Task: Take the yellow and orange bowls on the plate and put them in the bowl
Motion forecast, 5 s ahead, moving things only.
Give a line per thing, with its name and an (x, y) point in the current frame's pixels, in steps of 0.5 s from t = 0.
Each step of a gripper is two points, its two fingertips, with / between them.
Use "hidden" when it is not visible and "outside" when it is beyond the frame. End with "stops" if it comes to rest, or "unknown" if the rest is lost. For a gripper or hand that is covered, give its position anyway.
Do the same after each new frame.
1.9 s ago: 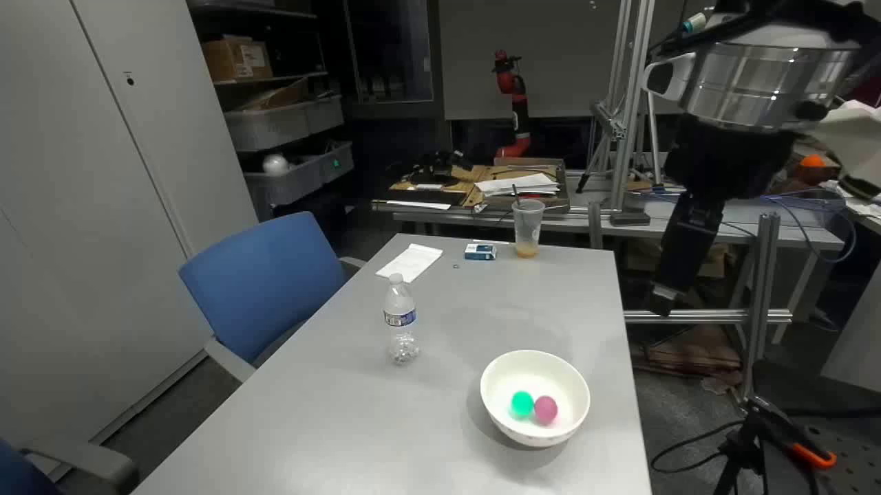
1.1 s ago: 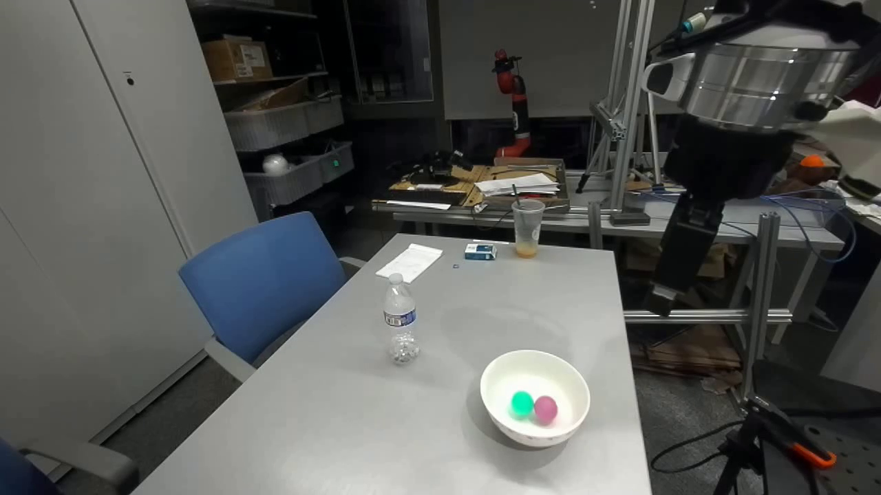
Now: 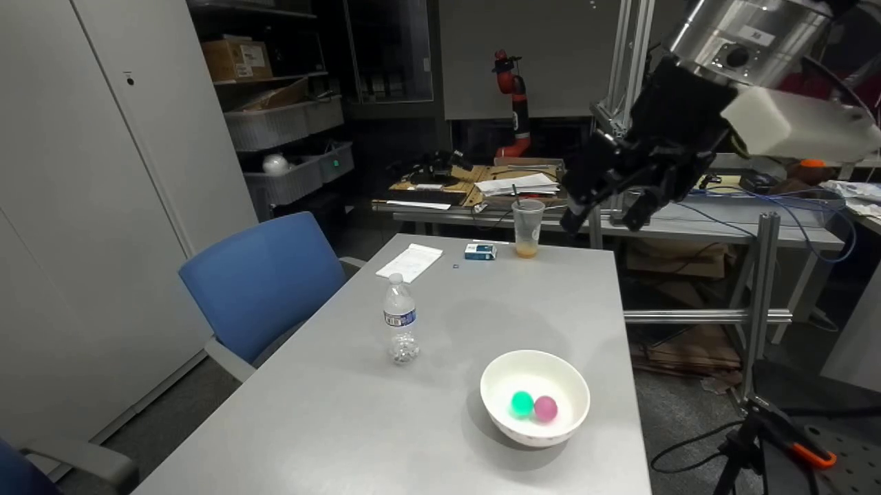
gripper: (626, 224)/(569, 227) (589, 172)/(531, 160) (588, 171)/(531, 160) (588, 171)/(531, 160) (588, 171)/(531, 160) (588, 171)/(531, 160) (588, 171)/(531, 160) (582, 174)/(523, 166) (549, 200)/(486, 199) (545, 202)/(482, 201) (543, 210)/(480, 210)

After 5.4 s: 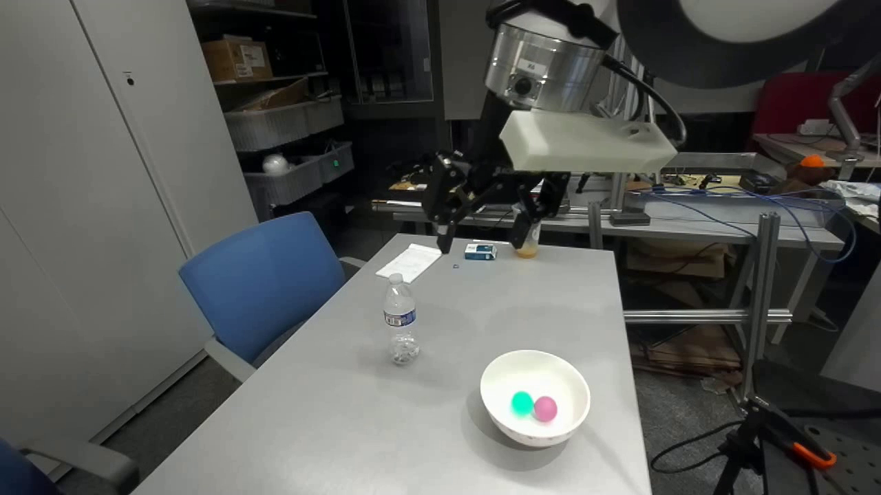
gripper: (512, 242)/(446, 247) (482, 296)/(416, 318) (494, 330)/(437, 359) (495, 327)/(440, 359) (482, 328)/(445, 380) (436, 363)/(415, 432) (432, 388)/(424, 461) (433, 390)/(425, 463) (432, 433)/outside (467, 493)/outside outside

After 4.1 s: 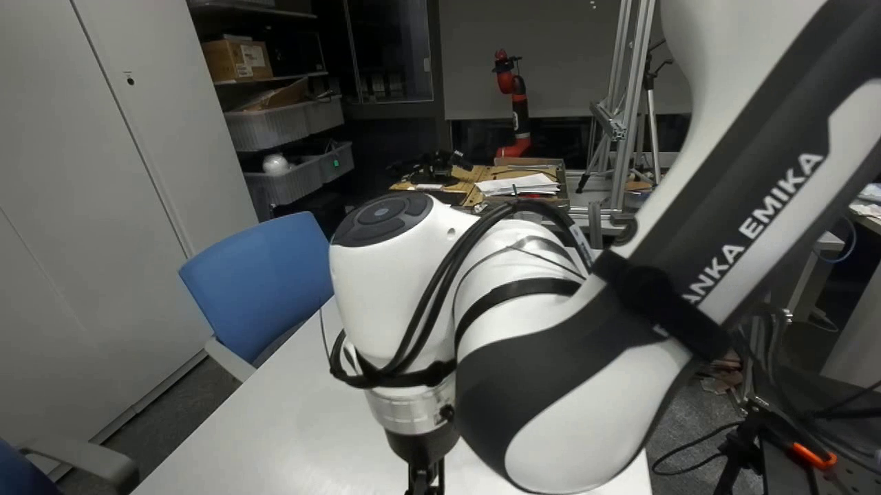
yellow ball: hidden hidden hidden hidden hidden hidden hidden (531, 433) (541, 393) (514, 413) (529, 416)
gripper: (439, 447)/outside outside outside outside outside outside outside (533, 416)/(525, 441) (553, 380)/(540, 401) (567, 365)/(537, 407) (552, 395)/(520, 443)

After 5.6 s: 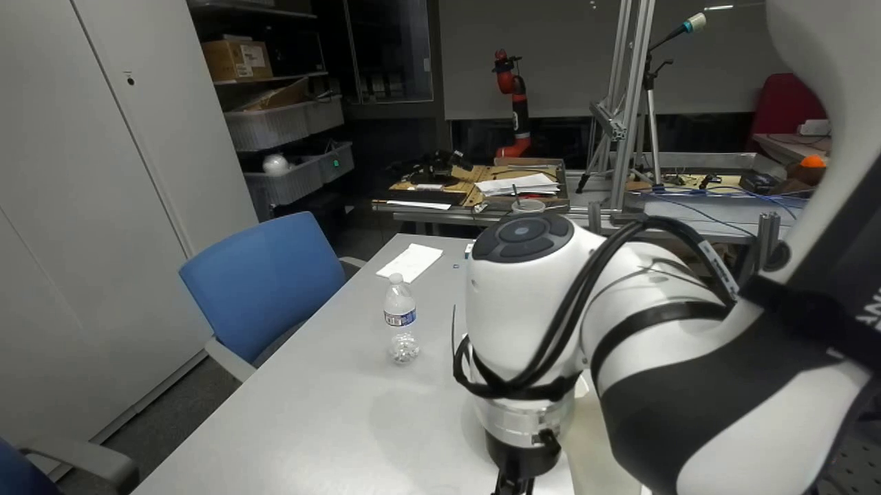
orange ball: hidden hidden hidden hidden hidden hidden hidden (541, 406) (545, 378) (550, 405) (547, 411)
gripper: (533, 468)/outside outside outside outside outside outside (528, 453)/(518, 482) (551, 387)/(539, 408) (551, 369)/(536, 386) (564, 355)/(531, 387) (567, 354)/(531, 389)

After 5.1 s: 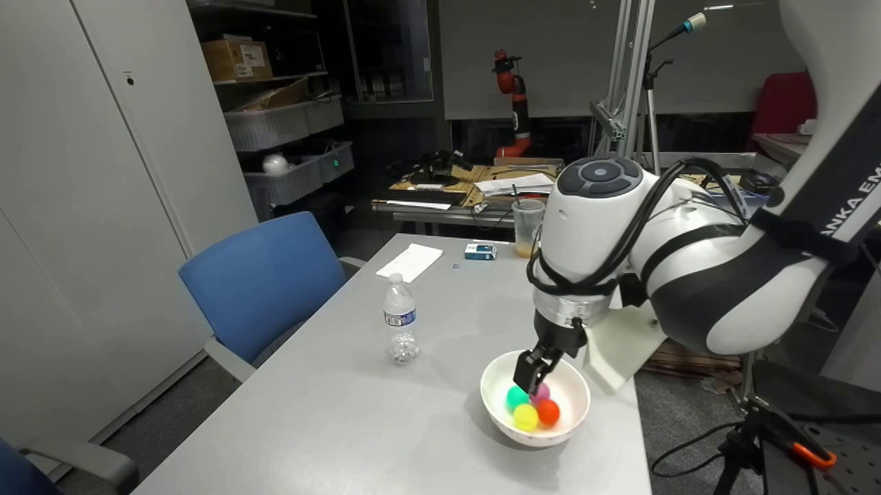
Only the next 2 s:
gripper: (567, 355)/(532, 390) (559, 375)/(525, 416) (566, 373)/(532, 421) (575, 373)/(541, 422) (575, 373)/(541, 422)

